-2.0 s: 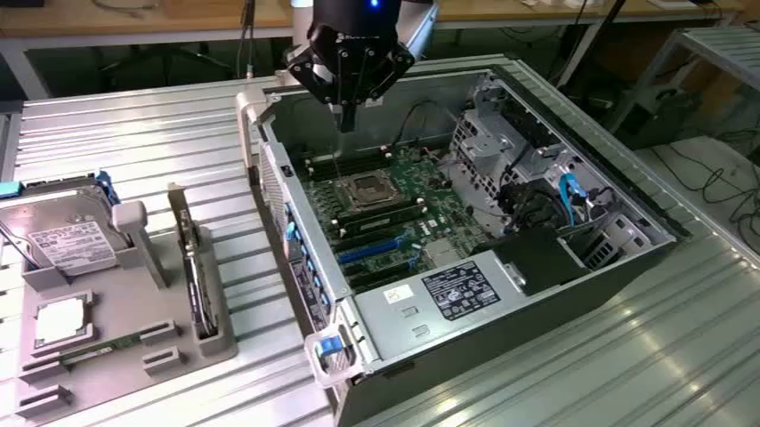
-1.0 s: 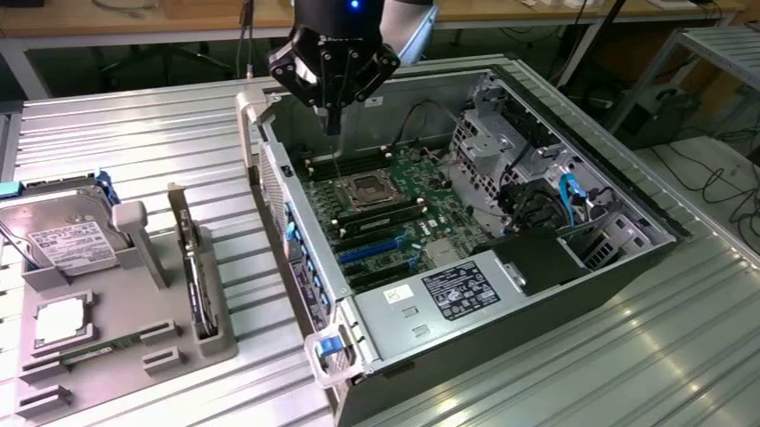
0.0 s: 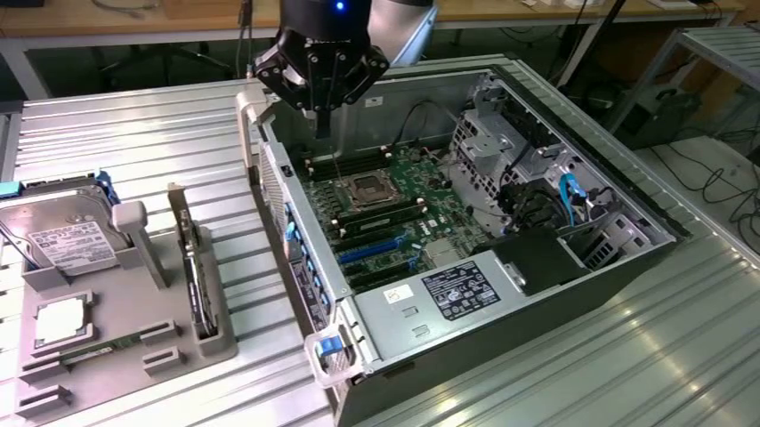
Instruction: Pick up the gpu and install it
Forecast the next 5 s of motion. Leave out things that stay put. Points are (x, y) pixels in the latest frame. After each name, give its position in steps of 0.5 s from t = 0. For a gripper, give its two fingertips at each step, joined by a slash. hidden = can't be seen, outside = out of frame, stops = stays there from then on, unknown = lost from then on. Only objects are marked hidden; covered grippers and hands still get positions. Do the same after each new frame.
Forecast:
gripper: (322, 133)/(321, 133) (315, 134)/(314, 134) (310, 135)/(309, 136) (305, 137)/(305, 137) (300, 138)/(300, 138) (295, 139)/(294, 139) (290, 141)/(289, 141) (284, 142)/(283, 142) (276, 144)/(276, 144) (271, 145)/(270, 145) (264, 147)/(263, 147)

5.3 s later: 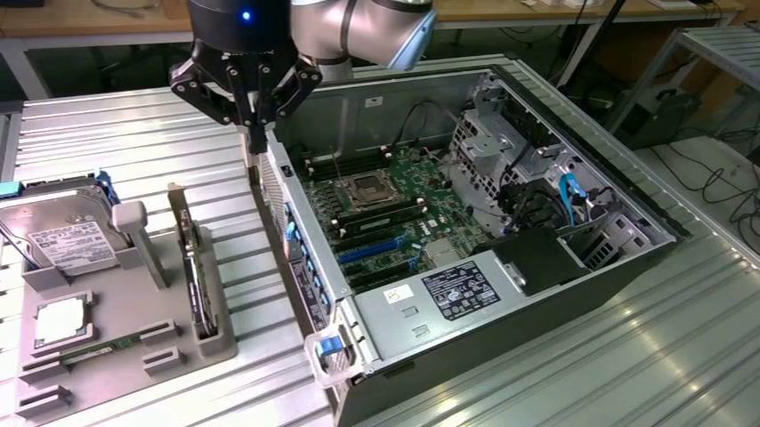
gripper: (259, 148)/(258, 148) (252, 149)/(251, 149) (245, 151)/(245, 151) (238, 153)/(237, 153) (229, 155)/(228, 155) (221, 157)/(220, 157) (214, 158)/(214, 158) (207, 160)/(206, 160) (199, 162)/(199, 162) (192, 163)/(192, 163) (186, 165)/(185, 165)

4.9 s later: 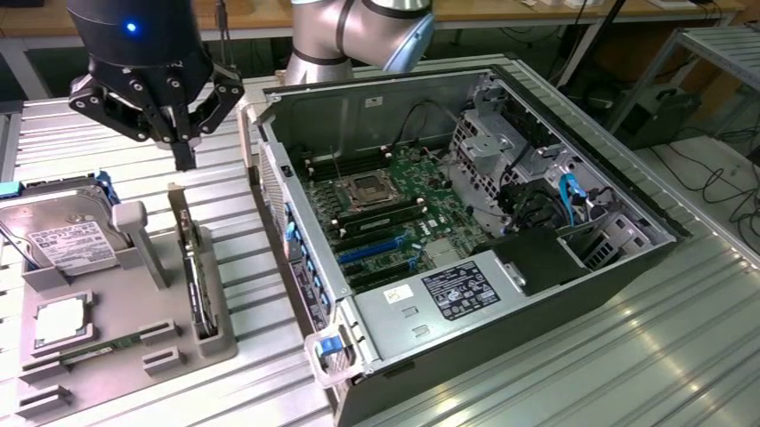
gripper: (187, 164)/(187, 165) (179, 166)/(178, 167) (168, 171)/(167, 171) (157, 175)/(156, 176) (146, 180)/(146, 180) (139, 183)/(139, 183) (139, 183)/(138, 183) (139, 183)/(138, 183) (139, 183)/(138, 183) (151, 181)/(126, 185) (164, 177)/(111, 185)

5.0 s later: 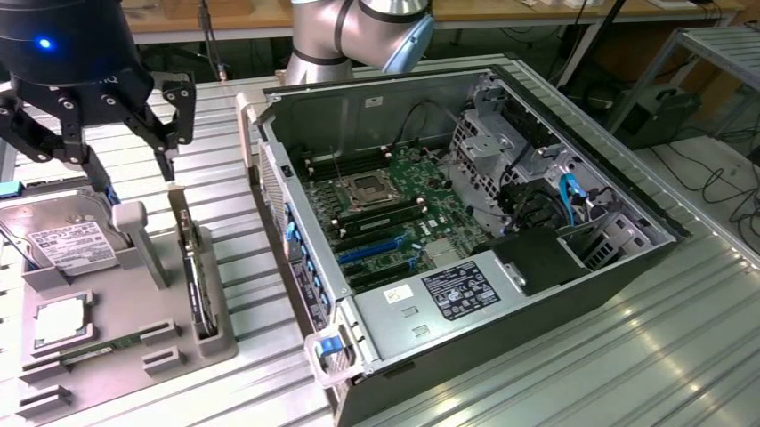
gripper: (164, 177)/(111, 185) (170, 174)/(102, 185) (173, 173)/(99, 185) (173, 174)/(99, 186) (174, 175)/(101, 187) (177, 178)/(104, 190) (180, 186)/(106, 199) (181, 190)/(107, 203) (181, 192)/(108, 206) stops

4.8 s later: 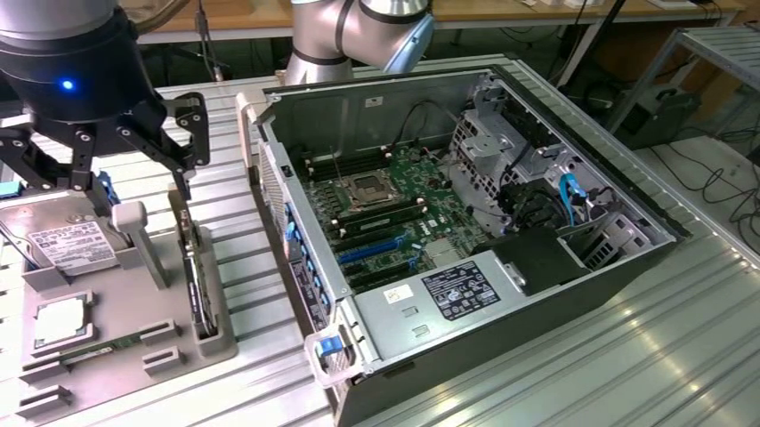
gripper: (183, 196)/(110, 209) (183, 197)/(111, 211) (184, 200)/(113, 214) (185, 204)/(114, 218) (186, 208)/(116, 223) (191, 211)/(122, 226) (197, 214)/(129, 228) (200, 219)/(132, 232) (201, 223)/(134, 236) (201, 227)/(136, 240) (202, 231)/(137, 244)

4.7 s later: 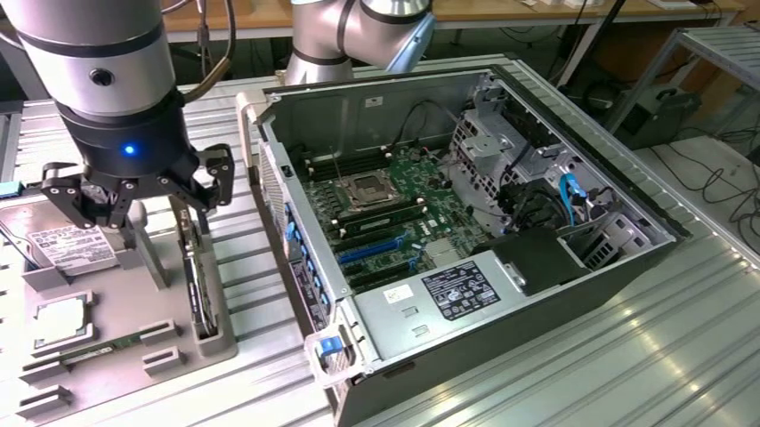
gripper: (202, 229)/(137, 242) (203, 233)/(138, 245) (203, 235)/(139, 248) (204, 239)/(141, 252) (205, 241)/(142, 256) (206, 244)/(144, 259) (207, 246)/(146, 262) (207, 248)/(147, 264) (208, 250)/(149, 266) stops

